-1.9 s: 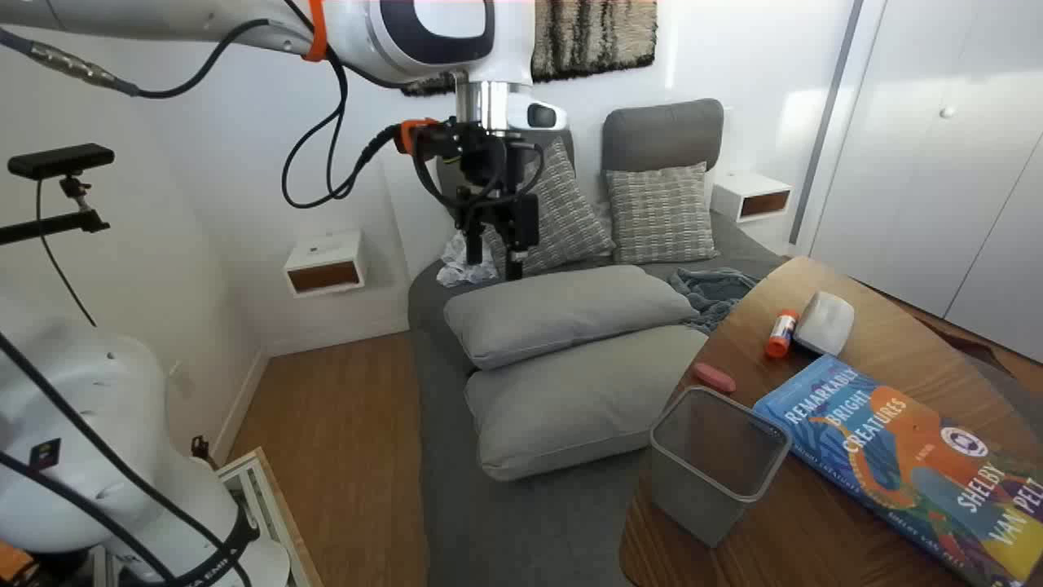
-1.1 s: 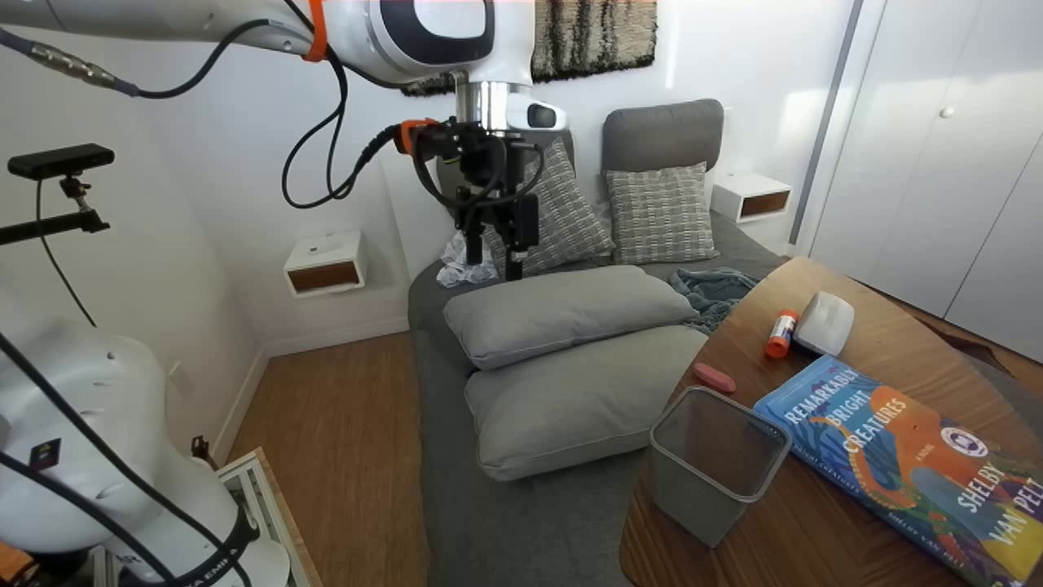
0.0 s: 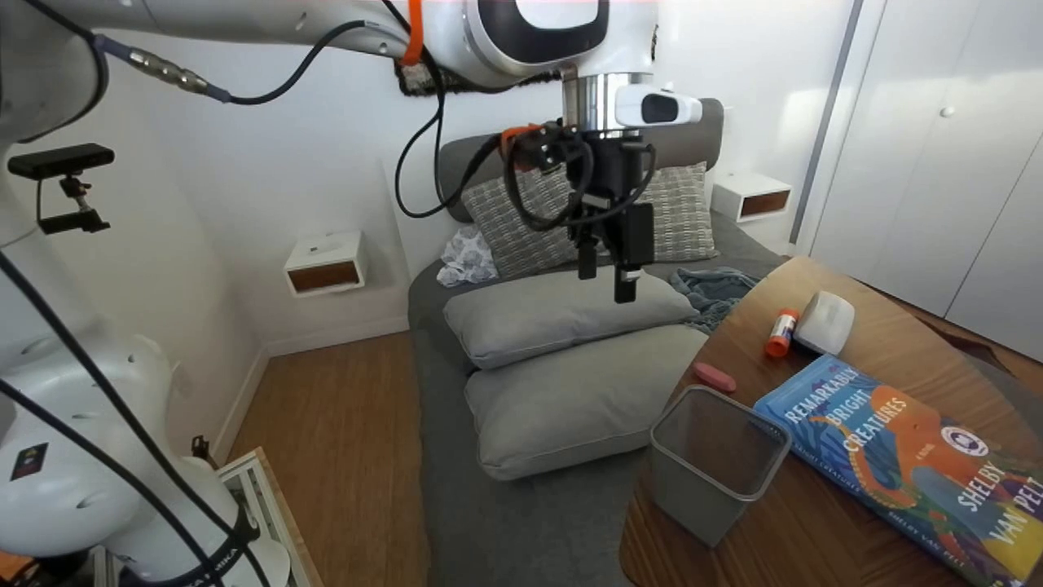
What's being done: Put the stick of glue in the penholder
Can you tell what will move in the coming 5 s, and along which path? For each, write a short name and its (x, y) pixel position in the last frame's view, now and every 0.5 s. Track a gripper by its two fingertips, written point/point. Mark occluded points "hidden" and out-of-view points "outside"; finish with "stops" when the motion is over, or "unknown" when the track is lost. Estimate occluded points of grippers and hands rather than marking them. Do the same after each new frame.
gripper: (624, 303)/(590, 282) (678, 292)/(620, 276) (678, 293)/(620, 277) (781, 282)/(704, 274) (853, 273)/(766, 268) (869, 292)/(783, 280) (819, 329)/(751, 305) (800, 365)/(744, 333) (808, 362)/(751, 329) (788, 357)/(742, 329) (771, 354)/(748, 339)

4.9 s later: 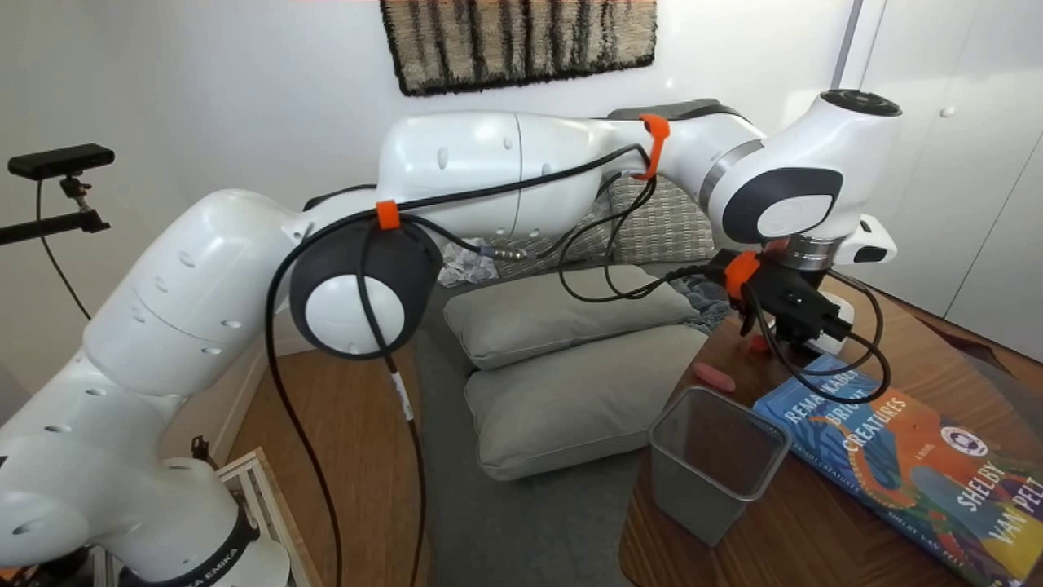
glue stick with orange cap: (769, 331) (772, 308) (769, 258) (759, 229) (733, 248) (704, 285) (663, 327) (659, 340) (675, 342) (684, 366) (706, 416)
gripper: (773, 355)/(746, 338) (778, 337)/(759, 327) (797, 277)/(775, 271) (769, 245)/(746, 242) (750, 266)/(727, 265) (704, 297)/(683, 296) (621, 358)/(609, 353) (626, 361)/(614, 355) (651, 341)/(641, 337) (636, 373)/(633, 368) (651, 420)/(649, 411)

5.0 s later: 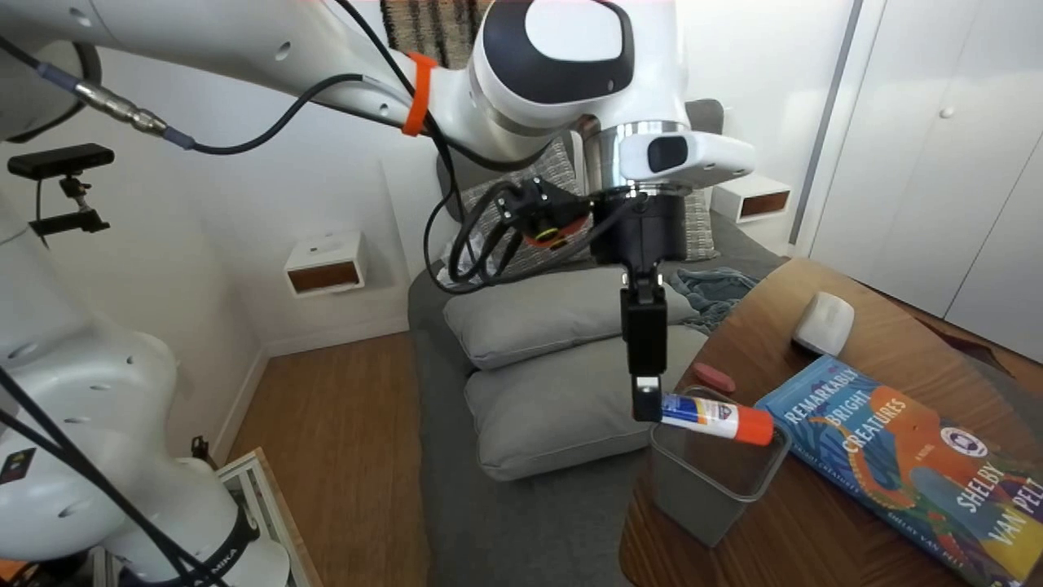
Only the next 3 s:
glue stick with orange cap: (706, 416) (738, 401) (738, 385) (712, 379) (701, 385) (700, 406) (699, 463)
gripper: (651, 420)/(649, 411) (702, 429)/(697, 419) (697, 389)/(690, 383) (664, 382)/(658, 378) (649, 388)/(645, 383) (655, 399)/(651, 393) (660, 393)/(648, 379)

